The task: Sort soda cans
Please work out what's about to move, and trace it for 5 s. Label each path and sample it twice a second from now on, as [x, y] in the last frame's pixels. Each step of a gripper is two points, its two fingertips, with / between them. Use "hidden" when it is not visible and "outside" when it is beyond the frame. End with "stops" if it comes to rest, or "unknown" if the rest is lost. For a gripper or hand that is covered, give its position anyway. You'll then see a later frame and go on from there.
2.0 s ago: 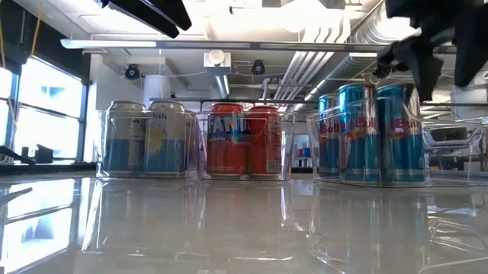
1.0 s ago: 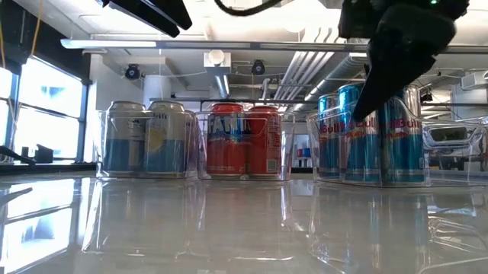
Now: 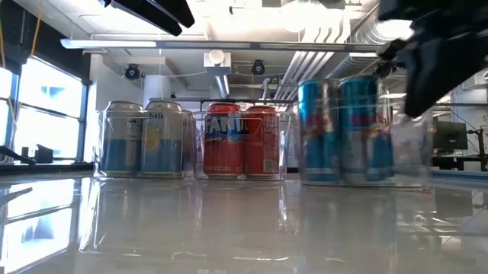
clear plastic bin: [363, 145] [367, 144] [359, 144] [346, 145] stops
Red Bull can: [319, 132] [339, 129] [336, 132] [318, 136] stops
Red Bull can: [361, 130] [382, 129] [376, 131] [353, 135] stops
robot's left gripper: [182, 32]/[193, 25] [182, 32]/[193, 25] [184, 32]/[195, 23] [184, 35]/[196, 27] [184, 35]/[196, 27] [188, 36]/[201, 28] [288, 14]/[302, 3] [244, 50]/[255, 51] [212, 77]/[222, 84] [206, 74]/[218, 78] [204, 70]/[218, 71]
robot's right gripper: [406, 117]/[406, 117] [434, 114]/[434, 114] [420, 122]/[419, 122] [379, 125]/[378, 124] [387, 125]/[379, 124] [391, 65]/[373, 71] [408, 61]/[397, 71] [356, 30]/[355, 36] [322, 101]/[328, 106] [333, 135]/[342, 139] [335, 154]/[344, 156]

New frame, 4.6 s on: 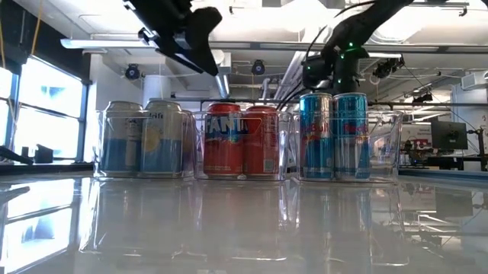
robot's left gripper: [205, 72]/[217, 75] [205, 69]/[218, 70] [207, 70]/[221, 71] [207, 71]/[220, 72] [207, 71]/[220, 72] [206, 71]/[220, 72] [206, 71]/[220, 72] [207, 71]/[220, 72] [207, 72]/[220, 72] [207, 72]/[220, 72] [193, 73]/[205, 79]
robot's right gripper: [337, 139]/[345, 142] [336, 155]/[346, 157] [340, 157]/[350, 158] [341, 157]/[351, 159] [328, 133]/[336, 141] [350, 127]/[359, 130] [342, 151]/[352, 155] [331, 145]/[339, 152] [320, 125]/[326, 136] [317, 123]/[322, 125] [327, 151]/[327, 151]

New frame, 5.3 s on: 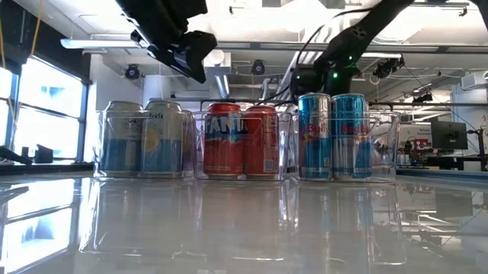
Red Bull can: [350, 137] [357, 135] stops
Red Bull can: [356, 139] hidden hidden hidden hidden hidden hidden hidden hidden hidden [376, 136]
robot's left gripper: [193, 76]/[205, 82] [191, 76]/[203, 82] [177, 76]/[188, 84] [182, 85]/[193, 89] [193, 86]/[203, 90] stops
robot's right gripper: [327, 161]/[327, 161] [322, 154]/[322, 154] [319, 130]/[319, 130] [318, 124]/[305, 124] [327, 146]/[304, 145] [315, 134]/[294, 132] [335, 157]/[310, 154] [337, 172]/[311, 166] [333, 169]/[320, 167] [312, 147]/[312, 147] [318, 148]/[298, 145]

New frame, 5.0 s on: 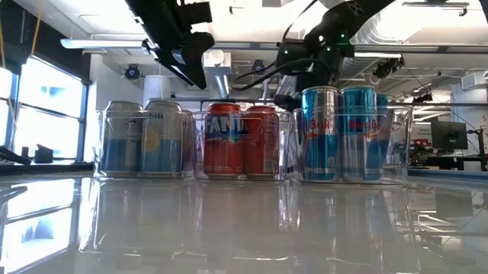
Red Bull can: hidden hidden hidden hidden hidden hidden hidden hidden hidden [319, 29] [348, 4]
robot's left gripper: [196, 84]/[206, 88] [196, 84]/[205, 88] [196, 84]/[205, 88] [196, 84]/[206, 88] [197, 84]/[206, 88] [197, 84]/[206, 88] [197, 85]/[206, 89] [197, 84]/[207, 88] [199, 81]/[209, 86] [208, 53]/[221, 53] outside
robot's right gripper: [318, 148]/[298, 145] [316, 162]/[293, 157] [324, 170]/[297, 166] [323, 169]/[295, 164] [325, 173]/[301, 170] [332, 163]/[303, 159] [329, 176]/[305, 172] [333, 150]/[312, 148] [330, 104]/[313, 99] [328, 37]/[314, 23] outside

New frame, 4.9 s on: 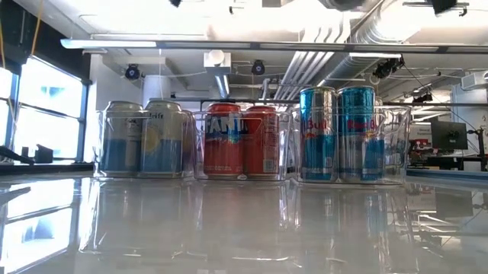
Red Bull can: [343, 2] [366, 15] [359, 22] [343, 18] [341, 18] [341, 21] [329, 19] [300, 9] [275, 1] [268, 0] [268, 2]
robot's left gripper: outside outside [356, 27]/outside [358, 26]/outside [360, 25]/outside [359, 30]/outside [368, 10]/outside outside outside outside outside
robot's right gripper: outside [366, 9]/outside [356, 22]/outside [345, 21]/outside [351, 18]/outside [363, 28]/outside [371, 28]/outside outside outside outside outside

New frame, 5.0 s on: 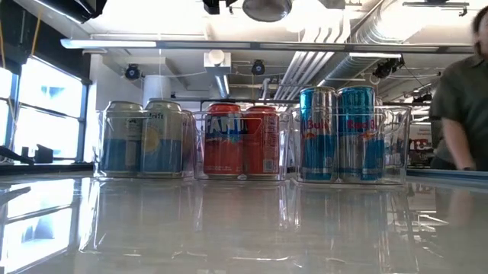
Red Bull can: [268, 2] [267, 4] [291, 10] [313, 21] [311, 89] [307, 116] [310, 128] [310, 132] [310, 132] hidden hidden
robot's left gripper: outside outside outside [248, 4]/outside [243, 11]/outside [243, 15]/outside [240, 18]/outside stops
robot's right gripper: outside outside outside outside [299, 61]/[303, 68] [293, 92]/[293, 96] [298, 90]/[300, 95] [299, 96]/[301, 100] [300, 98]/[301, 102] [300, 95]/[301, 101] [298, 81]/[299, 89]

